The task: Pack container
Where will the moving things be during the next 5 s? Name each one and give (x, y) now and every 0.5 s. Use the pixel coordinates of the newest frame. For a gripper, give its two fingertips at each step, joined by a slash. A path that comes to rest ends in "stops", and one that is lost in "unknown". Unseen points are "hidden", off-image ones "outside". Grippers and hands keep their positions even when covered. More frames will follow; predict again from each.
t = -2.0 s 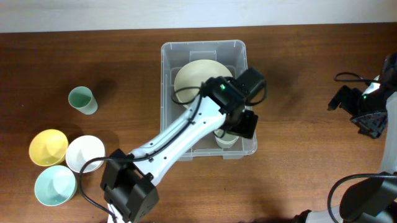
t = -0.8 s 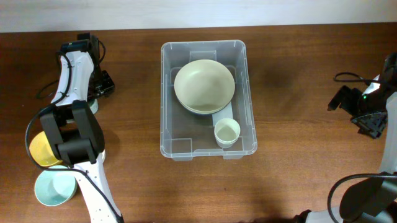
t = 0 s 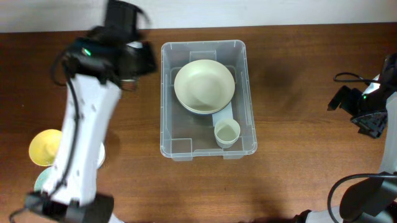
small white bowl: (86, 154) (86, 154) (86, 154) (86, 154) (86, 154) (88, 153) (92, 152) (100, 139) hidden (193, 133) (192, 133)
robot's left gripper: (147, 63)/(147, 63) (239, 112)/(239, 112) (237, 126)/(246, 129) (169, 98)/(195, 95) (78, 119)/(104, 100) (95, 154)/(117, 136) (108, 148)/(116, 141) (116, 127)/(116, 127) (198, 114)/(198, 114) (208, 134)/(208, 134) (178, 119)/(189, 119)

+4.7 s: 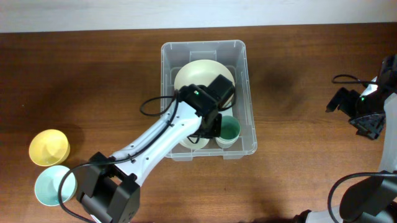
yellow bowl: (48, 147) (48, 147) (48, 147) (48, 147) (65, 129) (110, 130) (156, 132) (192, 133) stops
robot's left gripper: (200, 132)/(207, 132) (105, 96)/(128, 87) (50, 131)/(67, 116) (63, 142)/(75, 130) (81, 120)/(82, 120) (155, 89)/(155, 89) (205, 124)/(205, 124) (193, 125)/(211, 126) (85, 121)/(109, 104) (56, 176)/(71, 148) (70, 183)/(82, 160)

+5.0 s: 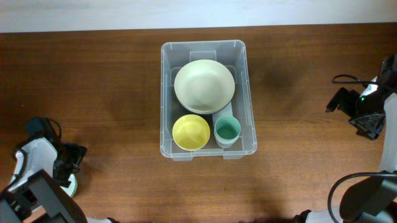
mint green bowl: (56, 183) (64, 177) (72, 170) (72, 170) (73, 170) (75, 172) (105, 109) (176, 118) (187, 126) (189, 132) (189, 132)
robot's left gripper: (70, 183)/(82, 160) (80, 169)/(82, 166) (104, 106)/(104, 106) (70, 142)/(85, 125) (83, 167)/(96, 149) (90, 161)/(90, 161) (120, 94)/(120, 94) (194, 112)/(194, 112) (196, 120)/(205, 121) (165, 101)/(181, 99) (120, 92)/(125, 89)
robot's right gripper: (327, 111)/(355, 131) (327, 111)/(355, 131) (327, 111)/(355, 131) (327, 111)/(355, 131) (327, 111)/(355, 131) (327, 111)/(355, 131) (327, 111)/(355, 131) (327, 111)/(355, 131) (327, 111)/(355, 131) (332, 115)/(347, 126) (286, 97)/(286, 97)

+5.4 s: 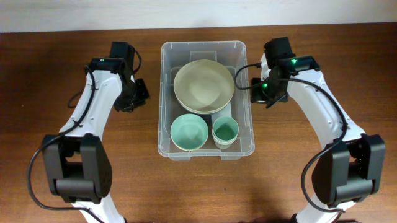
robot's left gripper: (137, 105)/(141, 104) (152, 109)/(156, 108) (152, 114)/(156, 112) (138, 104)/(145, 101) (100, 91)/(128, 80) (83, 78)/(117, 67) (83, 151)/(119, 141) (84, 158)/(119, 149) stops
robot's right gripper: (256, 99)/(256, 99) (245, 98)/(245, 98) (244, 97)/(244, 97) (254, 90)/(259, 89) (283, 70)/(311, 76) (302, 74)/(334, 83) (301, 140)/(335, 148) (301, 145)/(336, 152) (298, 150)/(332, 157) (284, 138)/(319, 134) (279, 134)/(313, 130)

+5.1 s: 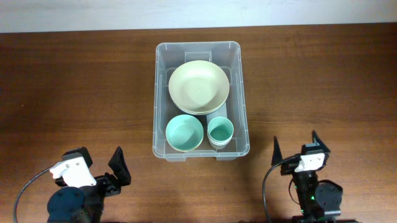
robot's left gripper: (84, 158)/(120, 149) (84, 158)/(120, 149) (84, 158)/(119, 149) (83, 162)/(119, 152) (92, 147)/(128, 143) (99, 140)/(134, 140) (102, 141)/(137, 142) stops

